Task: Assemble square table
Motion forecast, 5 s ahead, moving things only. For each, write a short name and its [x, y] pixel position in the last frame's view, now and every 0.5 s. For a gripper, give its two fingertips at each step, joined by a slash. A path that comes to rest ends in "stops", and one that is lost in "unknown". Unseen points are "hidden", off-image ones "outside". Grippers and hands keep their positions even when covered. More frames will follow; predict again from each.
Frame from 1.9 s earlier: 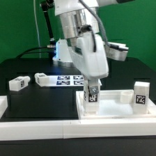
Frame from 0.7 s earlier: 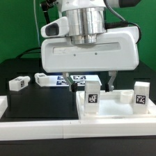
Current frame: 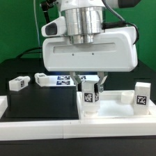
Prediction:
gripper: [83, 91]/[96, 92] [85, 92]/[91, 94] [88, 92]/[90, 95] [86, 91]/[108, 94] [76, 94]/[107, 93] [84, 94]/[98, 94] [86, 93]/[94, 96] [88, 92]/[90, 96] [79, 93]/[105, 96] [76, 96]/[107, 95] [84, 95]/[97, 96]

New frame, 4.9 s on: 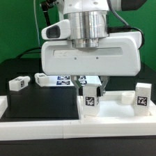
gripper: [81, 95]/[101, 96] [84, 95]/[94, 98] [91, 94]/[90, 99] [88, 93]/[96, 99] [79, 95]/[102, 100] [80, 97]/[110, 98] [86, 97]/[98, 99] [89, 96]/[94, 100] [93, 95]/[91, 100] [94, 94]/[89, 102] [114, 74]/[113, 82]

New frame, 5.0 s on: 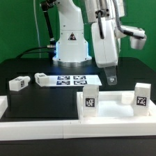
white table leg: [90, 102] [90, 102] [90, 102] [90, 102] [90, 102] [90, 102] [90, 101] [88, 101] [87, 101] [78, 99] [91, 99]
white table leg: [142, 100] [142, 100] [142, 100] [142, 100] [142, 100] [142, 100] [141, 100] [139, 99] [137, 98] [122, 94] [120, 89]
white square tabletop: [114, 107] [114, 107] [114, 107] [114, 107] [114, 107] [114, 107] [112, 107] [110, 107] [109, 107] [93, 105] [90, 103]
gripper: [114, 74]/[113, 82] [113, 76]/[112, 84] [110, 75]/[109, 83] [110, 79]/[110, 87] [106, 86]/[108, 92] [106, 95]/[109, 102] [107, 97]/[108, 99] [107, 98]/[107, 99] [107, 98]/[107, 99] [82, 97]/[82, 98] [78, 97]/[79, 97]

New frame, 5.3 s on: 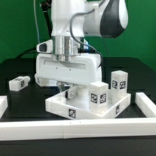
white table leg: [98, 99] [110, 92] [116, 87] [114, 83] [110, 81] [105, 81] [116, 82] [126, 85] [127, 86] stops
white table leg: [119, 87] [108, 82] [99, 78] [84, 76] [68, 78] [65, 81] [76, 83] [85, 86] [86, 87] stops
white square tabletop: [88, 102] [90, 100] [90, 98] [84, 97] [83, 98] [87, 100] [101, 102] [112, 105] [113, 106] stops
gripper: [65, 97]/[67, 98] [60, 98]/[62, 98] [56, 98]/[58, 98] [64, 101]/[65, 100] [65, 102]/[66, 101] [87, 110]/[87, 110] [100, 111]/[100, 110] [117, 119]/[116, 118] [116, 119]/[113, 114] [116, 119]/[111, 110] [116, 119]/[110, 109]

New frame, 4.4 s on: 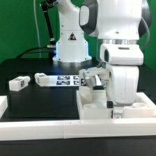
gripper: [116, 119]/[111, 110] [116, 119]/[110, 109] [117, 107]/[112, 100] [95, 88]/[92, 83] [67, 79]/[73, 75] [56, 78]/[71, 75] [45, 79]/[66, 76] [43, 77]/[63, 75] [36, 77]/[56, 74] [36, 77]/[55, 74] [38, 79]/[57, 75]

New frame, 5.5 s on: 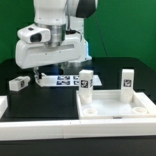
gripper: [40, 78]/[58, 75] [40, 79]/[58, 75] [47, 78]/[64, 74] [51, 79]/[69, 74] [50, 79]/[68, 74] [41, 76]/[58, 71] [39, 77]/[57, 72] [34, 79]/[53, 73] [35, 80]/[53, 78] [36, 81]/[51, 79] [40, 81]/[48, 79]

